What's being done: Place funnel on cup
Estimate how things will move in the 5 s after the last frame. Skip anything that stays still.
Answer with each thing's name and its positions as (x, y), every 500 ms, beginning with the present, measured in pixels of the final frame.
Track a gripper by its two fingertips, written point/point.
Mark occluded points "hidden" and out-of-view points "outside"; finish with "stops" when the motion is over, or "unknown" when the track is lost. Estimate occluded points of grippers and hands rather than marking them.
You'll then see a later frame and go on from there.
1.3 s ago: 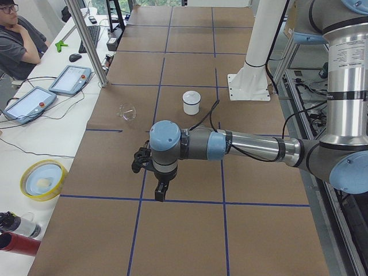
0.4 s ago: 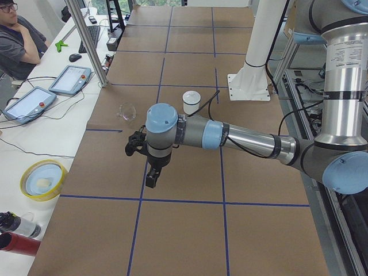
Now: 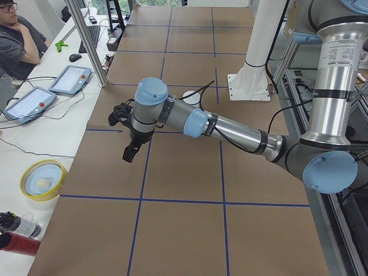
robot's left gripper: (129, 160)/(142, 143) (141, 148)/(150, 131) (160, 122)/(164, 107) (178, 100)/(177, 87) (188, 93)/(186, 83) (190, 96)/(188, 86) (192, 97)/(190, 87) (193, 98)/(191, 88) (193, 97)/(192, 93) (193, 93)/(192, 89) (197, 85)/(197, 81)

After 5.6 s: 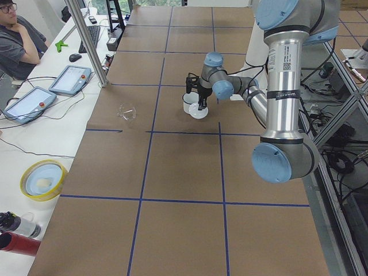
white round lid: (198, 111) (201, 117) (203, 123) (204, 125) (204, 125) (204, 125) (204, 125) (204, 125) hidden hidden hidden
robot's left gripper: (200, 111)/(199, 106) (201, 125)/(201, 120) (205, 126)/(205, 121) (205, 125)/(205, 118) (196, 121)/(196, 109) (176, 112)/(172, 99) (152, 106)/(144, 93) (138, 109)/(128, 98) (131, 111)/(121, 101) (125, 111)/(118, 103) (123, 110)/(118, 104)

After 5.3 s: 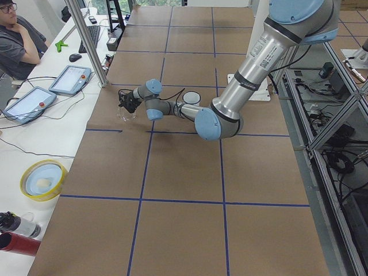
clear glass funnel: (127, 113) (131, 96) (136, 78) (151, 73) (171, 74) (184, 80) (188, 90) (190, 92) (191, 94) stops
robot's left gripper: (120, 107)/(120, 106) (118, 93)/(117, 93) (126, 72)/(126, 71) (146, 61)/(146, 61) (173, 68)/(172, 68) (181, 78)/(181, 77) (187, 88)/(187, 87) (191, 90)/(191, 89) (190, 90)/(190, 89) (190, 93)/(190, 92) (190, 93)/(188, 89)

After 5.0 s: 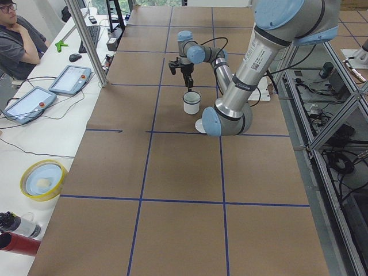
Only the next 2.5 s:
robot's left gripper: (190, 92)/(188, 88) (172, 94)/(173, 83) (147, 130)/(155, 117) (152, 190)/(162, 171) (166, 208)/(173, 186) (166, 207)/(173, 186)

